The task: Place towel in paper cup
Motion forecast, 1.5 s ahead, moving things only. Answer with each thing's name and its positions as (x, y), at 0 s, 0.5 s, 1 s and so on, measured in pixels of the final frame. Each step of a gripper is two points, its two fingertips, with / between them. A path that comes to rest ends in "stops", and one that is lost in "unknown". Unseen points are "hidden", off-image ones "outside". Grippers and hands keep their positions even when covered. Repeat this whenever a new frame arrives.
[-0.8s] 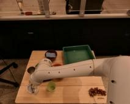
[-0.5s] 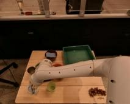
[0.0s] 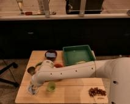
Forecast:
light blue towel: (32, 90) (33, 90) (35, 91) (36, 89)
robot gripper: (32, 89)/(34, 89) (33, 87)/(35, 87) (35, 86)/(37, 87) (36, 84)/(38, 85)

